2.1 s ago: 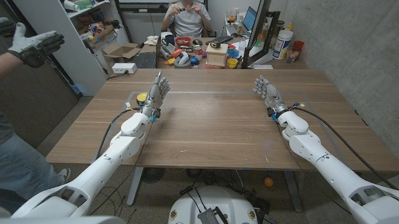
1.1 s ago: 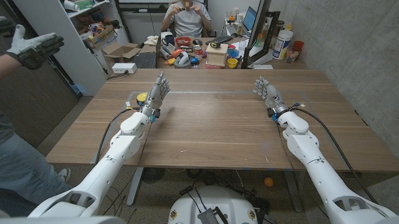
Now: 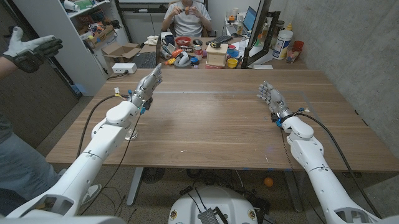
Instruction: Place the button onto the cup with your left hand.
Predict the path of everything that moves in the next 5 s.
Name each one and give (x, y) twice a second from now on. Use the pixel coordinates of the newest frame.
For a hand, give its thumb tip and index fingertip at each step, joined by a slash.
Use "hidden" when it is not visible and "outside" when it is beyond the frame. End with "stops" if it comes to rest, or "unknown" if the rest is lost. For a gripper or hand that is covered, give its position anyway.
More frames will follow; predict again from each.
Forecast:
left robot hand: (160, 63)/(160, 70) (165, 65)/(156, 63) (168, 73)/(158, 60) (167, 78)/(158, 61) (165, 82)/(157, 64) (159, 86)/(151, 69) (151, 92)/(144, 74) (146, 93)/(138, 76) (146, 89)/(138, 73) (148, 88)/(138, 75) (149, 88)/(139, 77)
gloved human hand on the right: (17, 27)/(55, 37) (14, 25)/(52, 34) (11, 23)/(49, 31) (7, 22)/(47, 30) (7, 22)/(47, 30) (10, 23)/(48, 31) (12, 23)/(49, 31) (12, 24)/(50, 31) (15, 25)/(52, 33) (18, 26)/(55, 35) (19, 26)/(56, 34)

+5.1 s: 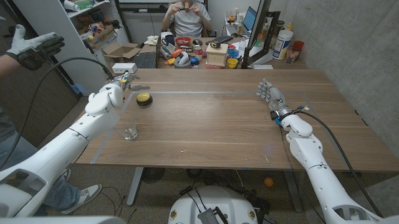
left robot hand: (150, 88)/(140, 78) (152, 89)/(142, 80) (152, 90)/(142, 83) (152, 93)/(143, 87) (155, 95)/(145, 90) (154, 97)/(145, 92) (153, 97)/(145, 94) (156, 96)/(147, 93) (154, 99)/(149, 94) stops
gloved human hand on the right: (19, 26)/(56, 34) (21, 25)/(57, 33) (21, 24)/(57, 32) (21, 24)/(57, 32) (22, 26)/(58, 34) (23, 26)/(59, 34) (24, 26)/(59, 34) (25, 26)/(60, 34) (18, 21)/(55, 28) (15, 19)/(53, 26) (13, 18)/(51, 25)
gloved human hand on the left: (1, 27)/(6, 19) (2, 29)/(8, 21) (4, 31)/(10, 25) (8, 35)/(14, 29) (9, 35)/(15, 30) (10, 36)/(16, 31) (11, 37)/(17, 32) (14, 38)/(20, 32) (12, 41)/(15, 33) (10, 39)/(13, 31) (8, 37)/(10, 29)

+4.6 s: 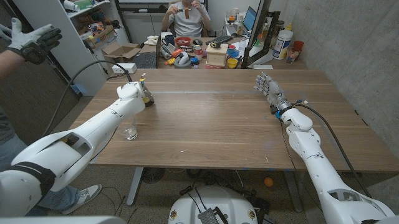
yellow and black button: (146, 100) (147, 98) (148, 97) (148, 95) (148, 93) (148, 92) (148, 90) (148, 92) (147, 92) (144, 92) (138, 94)
left robot hand: (153, 101)/(150, 95) (154, 100)/(152, 93) (154, 98)/(153, 91) (155, 96)/(154, 89) (154, 94)/(154, 87) (153, 92)/(155, 86) (153, 91)/(155, 85) (153, 92)/(155, 85) (153, 92)/(155, 84) (151, 93)/(152, 84) (146, 96)/(147, 86)
right robot hand: (262, 73)/(257, 77) (262, 72)/(256, 76) (262, 72)/(256, 76) (261, 71)/(256, 75) (261, 70)/(256, 75) (262, 70)/(256, 74) (262, 69)/(256, 73) (260, 68)/(255, 72) (259, 67)/(254, 71) (258, 68)/(253, 71) (256, 68)/(251, 72)
gloved human hand on the right: (15, 19)/(52, 26) (13, 18)/(51, 24) (11, 17)/(49, 23) (9, 16)/(47, 22) (6, 16)/(44, 21) (3, 15)/(41, 19) (1, 15)/(38, 18) (0, 18)/(35, 16) (0, 19)/(33, 16) (0, 19)/(30, 16) (0, 19)/(28, 16)
gloved human hand on the left: (10, 39)/(12, 31) (7, 36)/(10, 28) (5, 33)/(7, 25) (3, 30)/(5, 22) outside outside outside outside outside outside outside
bare human hand on the right: (192, 6)/(191, 3) (191, 8)/(190, 6) (190, 10)/(188, 8) (188, 12)/(186, 11) (190, 12)/(188, 10) (191, 11)/(190, 9) stops

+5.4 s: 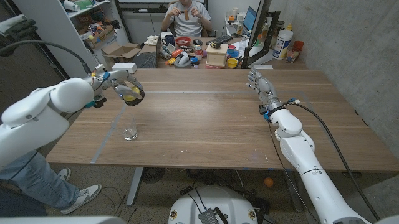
yellow and black button: (133, 96) (128, 100) (123, 104) (118, 108) (119, 111) (122, 114) (122, 116) stops
left robot hand: (141, 98)/(142, 88) (136, 101)/(137, 92) (131, 105)/(133, 96) (126, 109)/(128, 100) (127, 112)/(129, 103) (130, 115)/(132, 106) (130, 117)/(132, 108) (131, 116)/(131, 105) (131, 114)/(130, 103) (133, 110)/(131, 99) (136, 103)/(133, 94)
right robot hand: (253, 69)/(249, 73) (252, 69)/(248, 73) (251, 69)/(247, 73) (250, 70)/(246, 73) (250, 70)/(246, 74) (251, 72)/(246, 76) stops
gloved human hand on the right: (0, 19)/(26, 16) (0, 19)/(26, 16) (0, 19)/(27, 16) (0, 20)/(27, 17) (0, 22)/(27, 19) (0, 24)/(29, 21) (0, 25)/(30, 23) (0, 24)/(29, 22) (0, 24)/(28, 21) (0, 23)/(26, 20) (0, 21)/(23, 19)

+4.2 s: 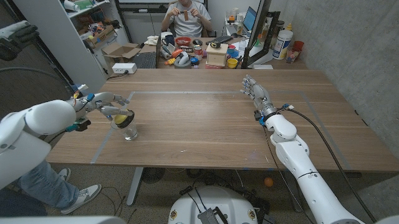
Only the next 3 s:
left robot hand: (132, 114)/(129, 102) (134, 107)/(132, 97) (137, 100)/(134, 92) (140, 93)/(137, 87) (138, 73)/(136, 82) (138, 60)/(137, 71) (133, 57)/(135, 67)
right robot hand: (247, 75)/(243, 79) (249, 74)/(244, 78) (250, 74)/(246, 77) (252, 73)/(247, 77) (253, 71)/(249, 75) stops
gloved human hand on the right: (0, 24)/(27, 21) (0, 22)/(25, 20) (0, 20)/(22, 19) (0, 19)/(19, 17) (0, 12)/(16, 9) outside outside

